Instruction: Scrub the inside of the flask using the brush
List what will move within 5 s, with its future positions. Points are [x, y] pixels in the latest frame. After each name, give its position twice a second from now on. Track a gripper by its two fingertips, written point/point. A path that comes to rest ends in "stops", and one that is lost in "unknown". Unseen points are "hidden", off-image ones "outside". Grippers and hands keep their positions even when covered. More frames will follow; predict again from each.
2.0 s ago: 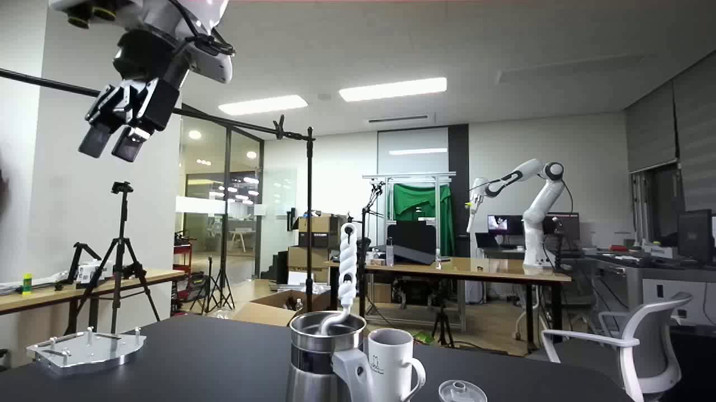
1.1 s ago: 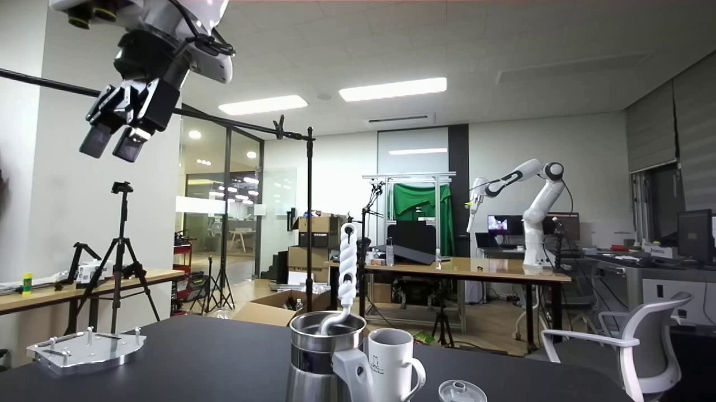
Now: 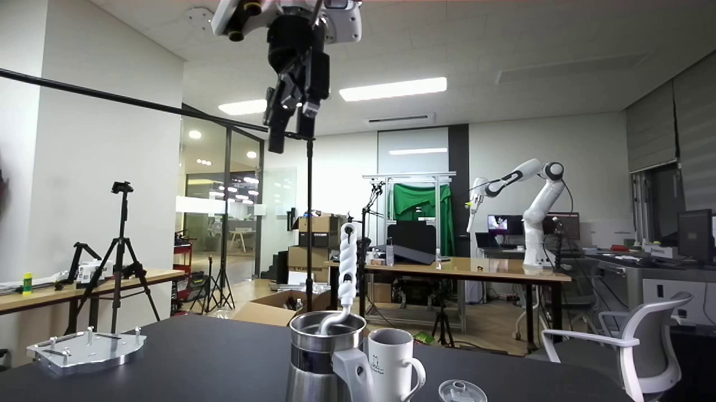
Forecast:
white bottle brush: [338, 333] [338, 333] [338, 333] [338, 333] [338, 333] [314, 331] [287, 304] [259, 275] [251, 294] [248, 320] [243, 327]
stainless steel flask with gray handle: [329, 381] [329, 381] [329, 381] [329, 381] [329, 381] [318, 380] [292, 382] [265, 385] [256, 384] [251, 382] [245, 381]
gripper: [305, 139]/[277, 153] [347, 167]/[324, 186] [362, 190]/[341, 206] [362, 222]/[343, 233] [357, 258]/[346, 261] [326, 260]/[323, 261] [267, 216]/[265, 217] [251, 179]/[249, 181] [274, 233]/[270, 232] [235, 234]/[232, 234] [214, 195]/[210, 196]

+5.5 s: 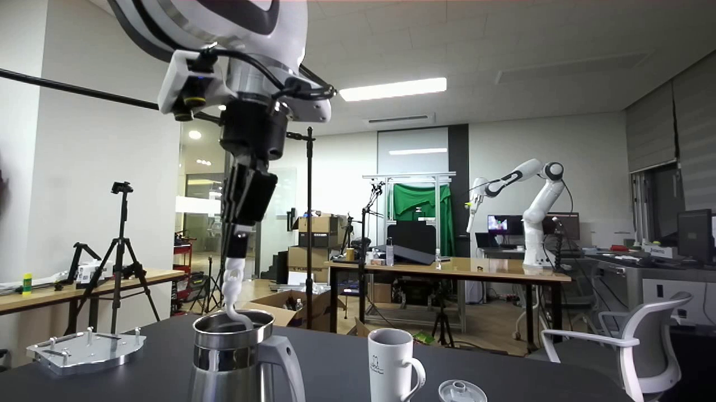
white bottle brush: [239, 334] [218, 295] [208, 275] [217, 333] [200, 297] [201, 315] [201, 325] [201, 283] [213, 322] [202, 313] [194, 267]
stainless steel flask with gray handle: [238, 381] [228, 380] [222, 380] [222, 380] [222, 380] [222, 380] [222, 380] [222, 380] [218, 379] stops
gripper: [236, 256]/[233, 255] [215, 229]/[210, 229] [204, 197]/[199, 198] [216, 261]/[212, 260] [195, 216]/[190, 218] [200, 247]/[195, 248] [202, 246]/[197, 247] [193, 186]/[188, 189] [221, 248]/[216, 248] [210, 244]/[205, 245] [192, 174]/[186, 178]

